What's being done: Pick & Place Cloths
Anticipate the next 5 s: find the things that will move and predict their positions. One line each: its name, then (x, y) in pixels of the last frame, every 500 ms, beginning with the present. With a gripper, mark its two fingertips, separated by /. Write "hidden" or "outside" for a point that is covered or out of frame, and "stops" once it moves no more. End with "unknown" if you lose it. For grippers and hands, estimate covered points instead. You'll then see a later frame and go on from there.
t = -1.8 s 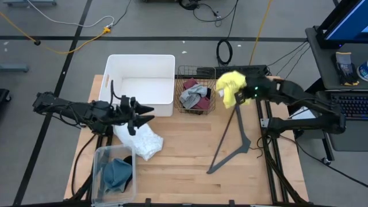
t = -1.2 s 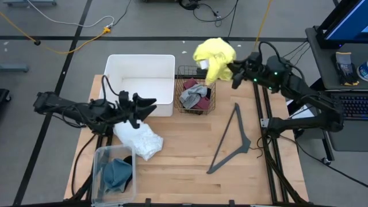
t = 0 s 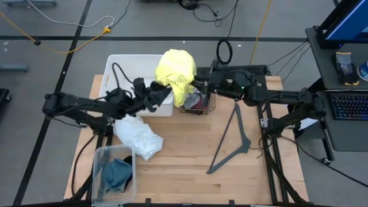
yellow cloth: (176, 74) (182, 77) (184, 83) (179, 83) (161, 79) (143, 75) (143, 75) (145, 77) (146, 81) (146, 85) (147, 87)
robot's left gripper: (172, 82)/(171, 88) (181, 79)/(182, 85) (183, 82)/(183, 84) (182, 85)/(182, 85) (163, 72)/(163, 73) (145, 68)/(146, 68) (143, 68)/(144, 68) (147, 68)/(148, 68) (150, 72)/(152, 72) (149, 75)/(151, 75) (152, 81)/(153, 81)
robot's right gripper: (188, 78)/(188, 77) (183, 89)/(183, 87) (182, 94)/(182, 92) (183, 98)/(184, 92) (192, 103)/(194, 92) (198, 104)/(199, 94) (211, 101)/(212, 93) (226, 95)/(226, 94) (230, 94)/(230, 94) stops

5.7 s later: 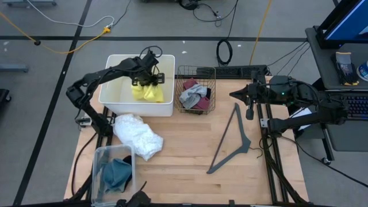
white cloth: (138, 136) (138, 136) (138, 136) (138, 136) (138, 136) (138, 136) (138, 136) (138, 136) (140, 136) (143, 137) (150, 136)
robot's left gripper: (152, 85)/(156, 85) (153, 86)/(161, 84) (150, 83)/(157, 82) (156, 103)/(163, 109) (157, 124)/(164, 132) (147, 128)/(152, 138) (145, 130)/(140, 142) (148, 129)/(143, 140) (152, 133)/(145, 142) (162, 137)/(156, 143) (166, 137)/(166, 138)

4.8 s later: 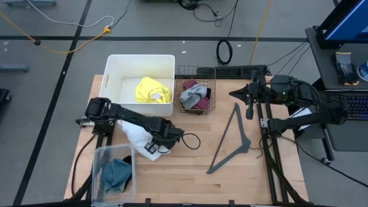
white cloth: (144, 137) (159, 136) (177, 135) (194, 138) (200, 112) (171, 72) (154, 58) (145, 60) (136, 63) (145, 79) (146, 90)
robot's left gripper: (161, 141)/(161, 141) (175, 134)/(175, 135) (185, 131)/(185, 132) (190, 124)/(190, 125) (189, 96)/(189, 96) (160, 47)/(160, 47) (129, 18)/(129, 18) (119, 23)/(119, 24) (128, 38)/(128, 38) (143, 60)/(144, 61) (143, 82)/(143, 83)

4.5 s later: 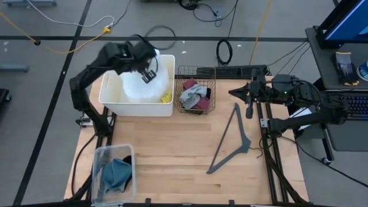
white cloth: (145, 79) (146, 90) stops
robot's left gripper: (143, 60)/(144, 61) (143, 82)/(143, 83) (141, 92)/(142, 93) (141, 95)/(142, 95) (138, 93)/(145, 97) (142, 81)/(151, 85) (147, 63)/(154, 70) (142, 68)/(144, 81) (147, 87)/(147, 101) (145, 99)/(145, 112) (141, 105)/(140, 118)
robot's right gripper: (229, 92)/(229, 92) (229, 92)/(229, 92) (229, 92)/(229, 92) (229, 92)/(229, 92) (229, 92)/(229, 92) (229, 92)/(229, 92) (229, 93)/(229, 93) (229, 93)/(229, 93) (229, 93)/(229, 93) (229, 93)/(229, 93) (240, 87)/(240, 87)

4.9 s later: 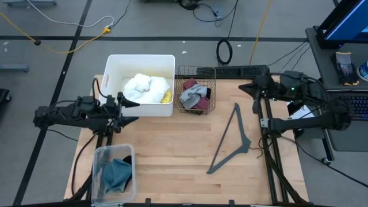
robot's left gripper: (141, 105)/(140, 118) (142, 108)/(142, 120) (143, 109)/(142, 122) (144, 113)/(142, 126) (140, 114)/(136, 127) (148, 135)/(141, 148) (147, 128)/(144, 140) (147, 124)/(145, 136) (148, 120)/(147, 132) stops
robot's right gripper: (238, 87)/(238, 87) (236, 96)/(236, 95) (240, 104)/(240, 104) (237, 109)/(237, 109) (233, 112)/(233, 112) (234, 109)/(234, 109) (235, 105)/(235, 105) stops

